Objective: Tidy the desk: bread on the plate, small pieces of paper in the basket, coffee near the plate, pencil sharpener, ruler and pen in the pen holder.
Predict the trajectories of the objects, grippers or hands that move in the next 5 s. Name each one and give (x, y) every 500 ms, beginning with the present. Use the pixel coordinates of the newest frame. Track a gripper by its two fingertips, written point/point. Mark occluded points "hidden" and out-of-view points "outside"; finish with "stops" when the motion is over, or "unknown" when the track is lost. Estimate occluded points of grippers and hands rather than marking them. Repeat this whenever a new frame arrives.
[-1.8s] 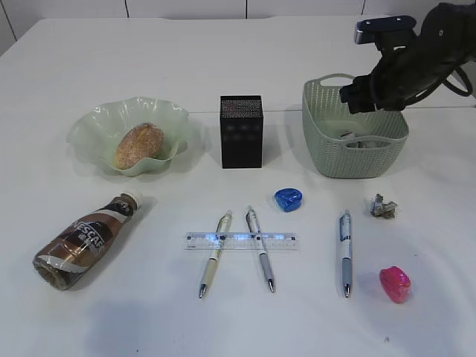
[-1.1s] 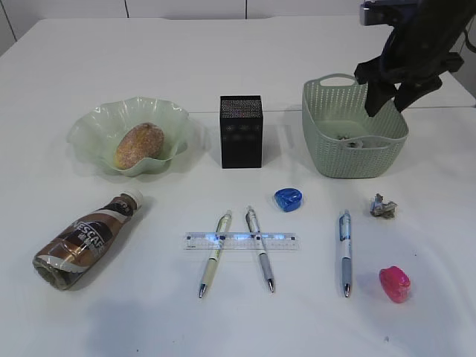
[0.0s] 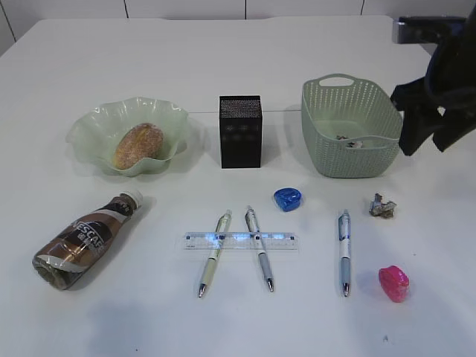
crumpled paper scrap: (383, 208) (383, 208) (383, 208) (383, 208) (383, 208) (383, 208) (383, 207) (383, 206) (383, 205) (395, 172) (409, 133)
robot's right gripper: (405, 148)/(435, 145) (403, 193)/(432, 190) (387, 200)/(415, 197) (374, 200)/(400, 193) (371, 206)/(397, 199) (373, 207)/(398, 201) (376, 206)/(402, 201) (377, 211)/(397, 208) (386, 212)/(387, 212) (400, 179)/(401, 179) (415, 141)/(416, 140)

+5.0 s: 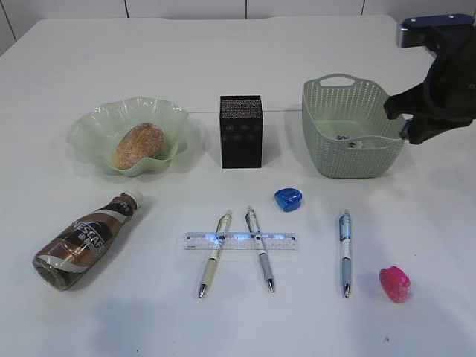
crumpled paper scrap: (409, 133) (398, 80) (376, 92) (364, 106) hidden hidden hidden hidden hidden hidden hidden
robot's right gripper: (415, 141)/(416, 140) (404, 85)/(405, 85) (383, 92)/(384, 92) (367, 114)/(368, 113) (351, 119)/(376, 115) (355, 115)/(382, 111) (372, 80)/(401, 77) (397, 46)/(431, 45) (410, 57)/(446, 57) (411, 73)/(447, 74) (404, 62)/(440, 66)

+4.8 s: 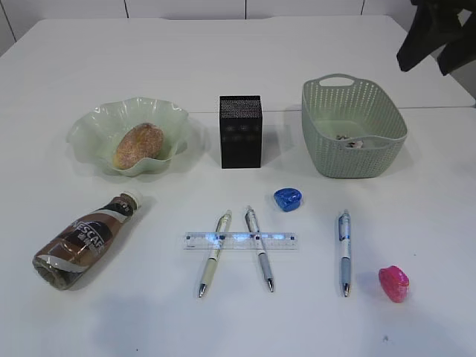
robot's right gripper: (403, 64)/(439, 68) (406, 59)/(442, 63) (375, 46)/(408, 57) outside outside outside (367, 44)/(395, 47) (411, 64)/(445, 61) (414, 66)/(449, 63) (419, 77)/(454, 73) (465, 107)/outside

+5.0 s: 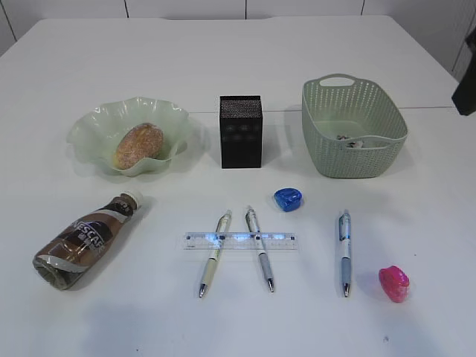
robot's left gripper: outside outside outside outside outside (24, 180)/(54, 198) (41, 193)/(77, 210) (73, 186)/(109, 202) (84, 204)/(116, 219) (93, 203)/(123, 216) (103, 205)/(132, 217)
robot's right gripper: (459, 105)/outside outside outside outside outside outside outside outside stops

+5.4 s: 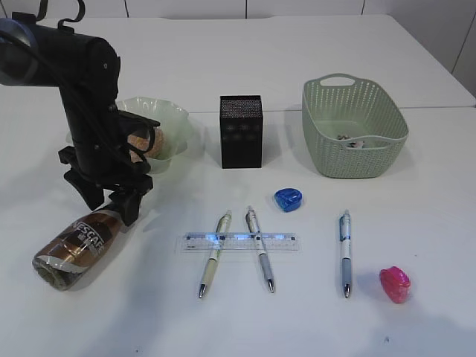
brown Nescafe coffee bottle: (86, 241) (86, 241) (85, 241) (82, 217) (79, 178) (76, 140) (68, 147) (72, 160) (78, 156) (80, 153) (82, 160)
robot's left gripper: (102, 208)/(131, 220) (103, 215)/(131, 227) (108, 221)/(126, 228) (107, 224)/(122, 230) (109, 186)/(124, 191) (102, 113)/(119, 118) (91, 107)/(109, 111) (85, 133)/(104, 137) (88, 129)/(106, 132) (75, 119)/(94, 121) (76, 135)/(94, 137)

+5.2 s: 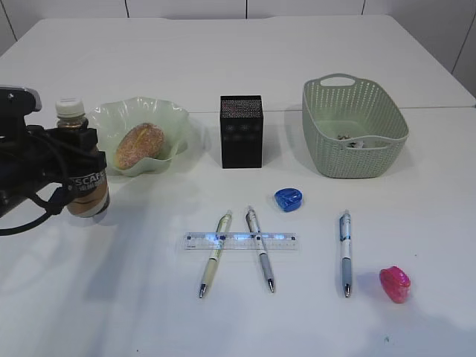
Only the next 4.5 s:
brown Nescafe coffee bottle: (83, 162) (88, 172) (89, 173) (86, 178) (86, 180) (89, 180) (90, 179) (90, 177) (88, 166) (88, 172)
robot's left gripper: (77, 133)/(95, 134) (82, 143)/(100, 144) (83, 145)/(101, 146) (81, 148)/(98, 149) (78, 153)/(96, 154) (84, 153)/(102, 154) (84, 153)/(102, 154) (85, 151)/(104, 153) (81, 138)/(100, 140) (82, 143)/(101, 144)

